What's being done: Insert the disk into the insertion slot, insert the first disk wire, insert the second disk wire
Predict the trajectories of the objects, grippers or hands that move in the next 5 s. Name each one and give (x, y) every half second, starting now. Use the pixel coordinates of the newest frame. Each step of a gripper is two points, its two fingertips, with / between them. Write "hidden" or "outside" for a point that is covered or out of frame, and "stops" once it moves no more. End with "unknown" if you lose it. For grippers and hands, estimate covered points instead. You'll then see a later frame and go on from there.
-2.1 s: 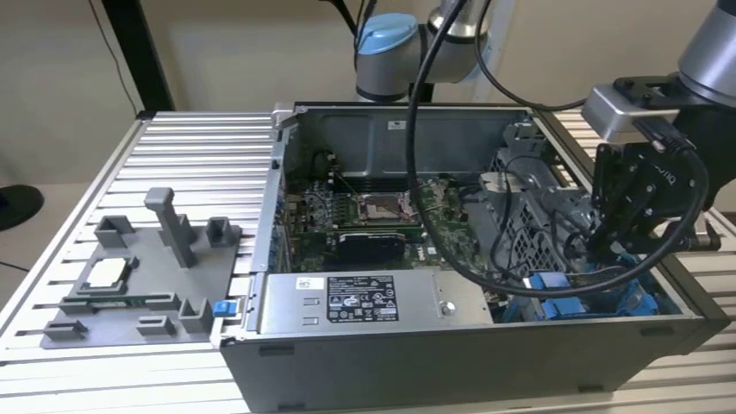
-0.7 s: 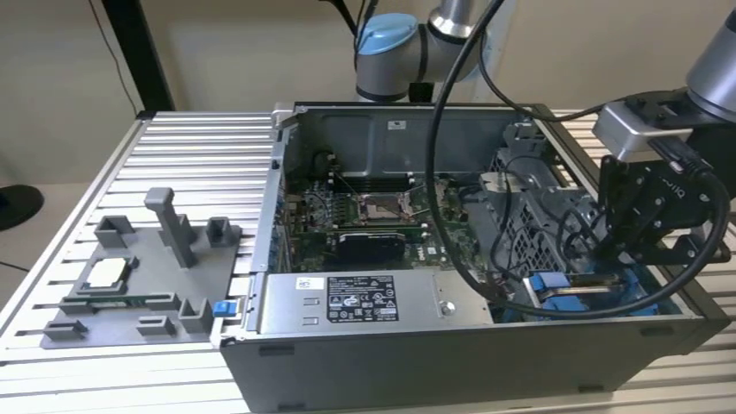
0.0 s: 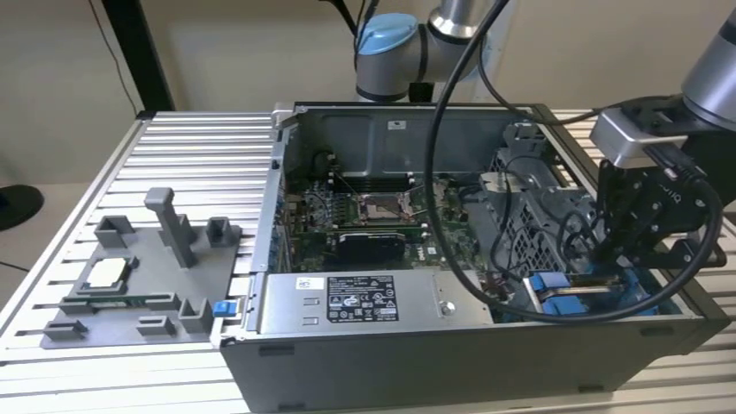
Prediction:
gripper: (602, 265)/(602, 265) (602, 266)/(602, 266) (602, 267)/(602, 267) (602, 267)/(602, 267) (602, 267)/(602, 267) (602, 267)/(602, 267) (601, 267)/(601, 267) (601, 268)/(601, 268) (600, 269)/(600, 269) (598, 272)/(598, 272) (586, 231)/(629, 299)

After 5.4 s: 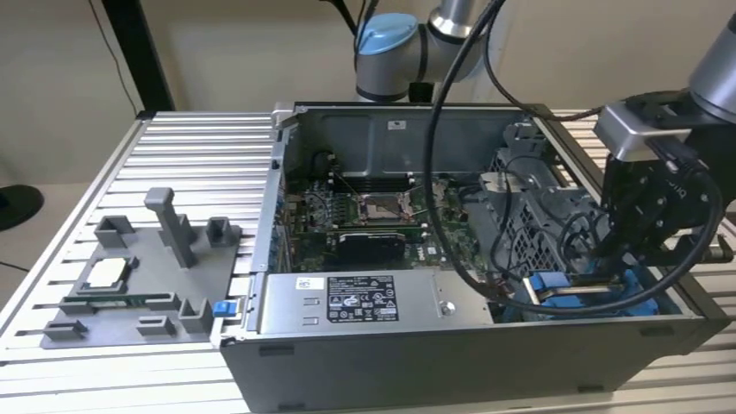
gripper: (593, 221)/(638, 290) (601, 209)/(649, 278) (604, 203)/(654, 272) (613, 203)/(664, 271) (622, 201)/(674, 270) (625, 198)/(678, 266) (624, 194)/(676, 260) (623, 191)/(675, 256) (624, 190)/(675, 254) (622, 188)/(673, 253) (620, 188)/(669, 251)

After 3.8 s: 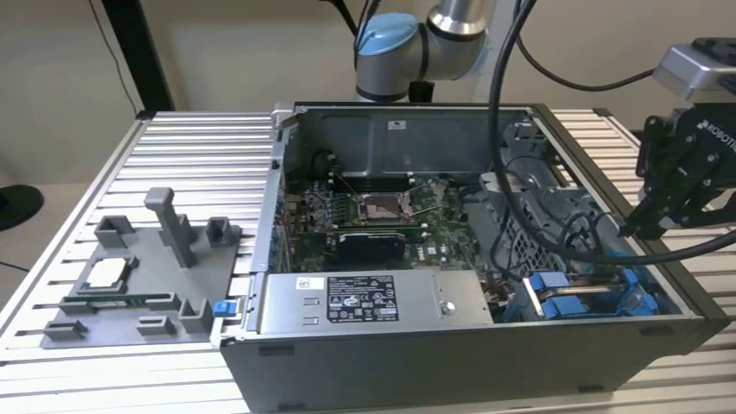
gripper: (624, 190)/(676, 255) (623, 189)/(674, 253) (621, 188)/(670, 251) (619, 188)/(668, 251) (617, 189)/(666, 252) (616, 190)/(664, 253) (616, 191)/(662, 254) (614, 189)/(660, 253) (627, 226)/(627, 226) stops

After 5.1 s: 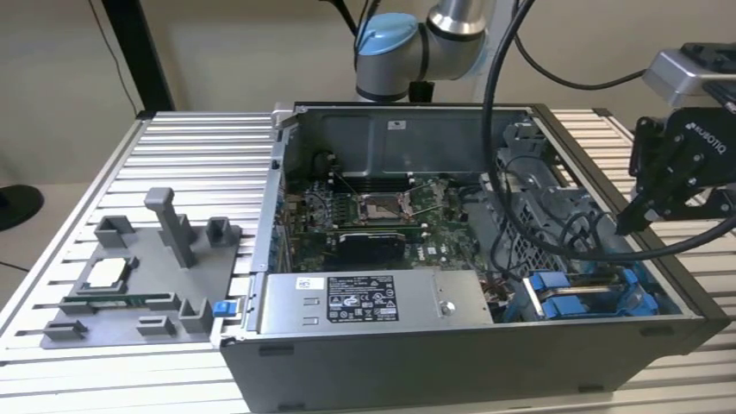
gripper: (628, 224)/(628, 224) (630, 214)/(630, 214) (620, 212)/(620, 212) (604, 212)/(604, 212) (588, 213)/(588, 213) (576, 214)/(576, 214) (580, 223)/(580, 223) (587, 238)/(587, 238) (592, 248)/(592, 248) stops

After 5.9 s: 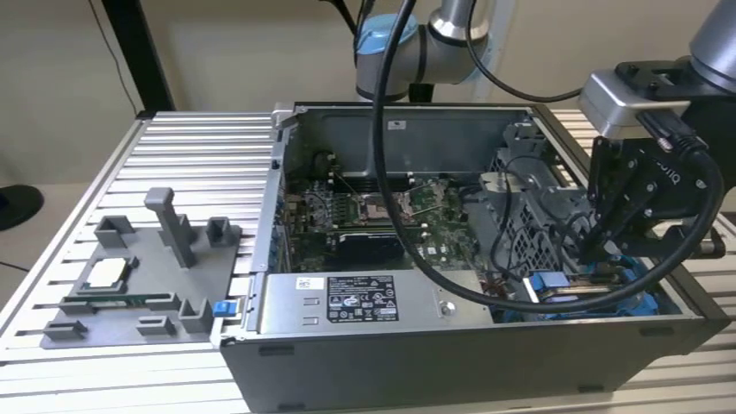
gripper: (590, 253)/(590, 253) (586, 259)/(586, 259) (584, 264)/(584, 264) (582, 266)/(582, 266) (585, 261)/(585, 261) (586, 262)/(586, 262) (585, 263)/(585, 263) (587, 261)/(587, 261) stops

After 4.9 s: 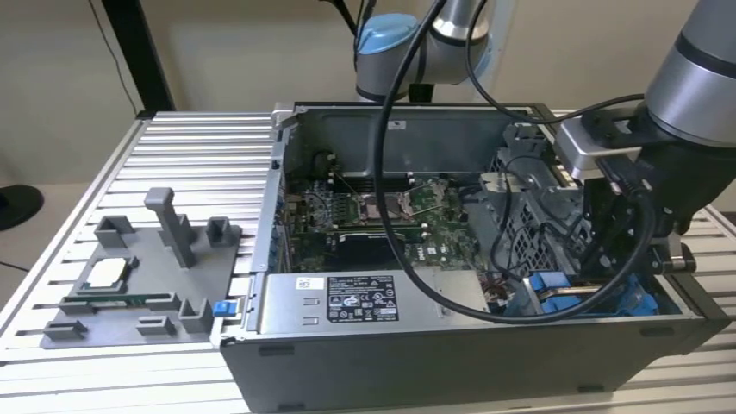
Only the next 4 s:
gripper: (591, 265)/(591, 265) (591, 265)/(591, 265) (593, 264)/(593, 264) (593, 265)/(593, 265) (592, 266)/(592, 266) (592, 266)/(592, 266) (591, 268)/(591, 268) (578, 228)/(617, 298) (578, 228)/(617, 298)

